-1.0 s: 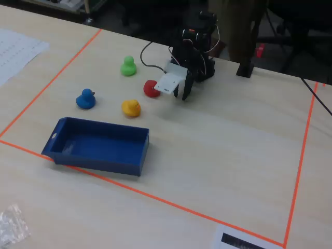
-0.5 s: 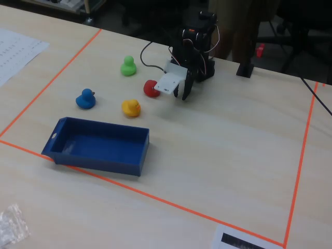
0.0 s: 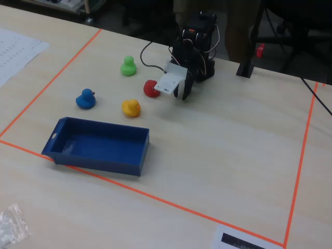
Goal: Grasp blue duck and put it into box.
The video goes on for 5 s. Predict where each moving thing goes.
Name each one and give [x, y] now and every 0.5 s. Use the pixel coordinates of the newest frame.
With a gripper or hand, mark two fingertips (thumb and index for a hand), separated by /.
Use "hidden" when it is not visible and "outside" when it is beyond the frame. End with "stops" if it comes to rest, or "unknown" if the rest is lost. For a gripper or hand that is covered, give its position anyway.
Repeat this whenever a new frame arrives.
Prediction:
blue rubber duck: [86, 100] [86, 100] [86, 100] [86, 100] [86, 100] [86, 100] [86, 100] [86, 101] [84, 99] [105, 103] [112, 115]
black robot gripper: [184, 100]/[176, 97] [180, 98]/[176, 96] [127, 75]/[124, 68] [84, 60]/[82, 48] [83, 76]/[80, 64] [82, 93]/[78, 79] [82, 103]/[77, 89] [89, 110]/[83, 96] [85, 108]/[82, 99] [108, 112]/[105, 104] [124, 114]/[119, 107]
human hand on the right: outside outside outside outside outside outside [103, 16]/[111, 23] [113, 15]/[121, 22] [116, 15]/[124, 21] stops

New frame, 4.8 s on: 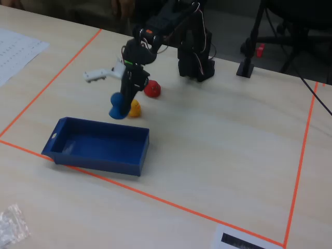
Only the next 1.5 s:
blue rubber duck: [118, 106] [102, 128] [89, 145] [90, 146]
black robot gripper: [122, 115]/[119, 107] [125, 113]/[120, 106] [133, 110]/[127, 104] [161, 102]/[158, 99]
human hand on the right: [115, 13]/[123, 19] [113, 14]/[122, 20] [111, 16]/[119, 22] [105, 21]/[114, 28]

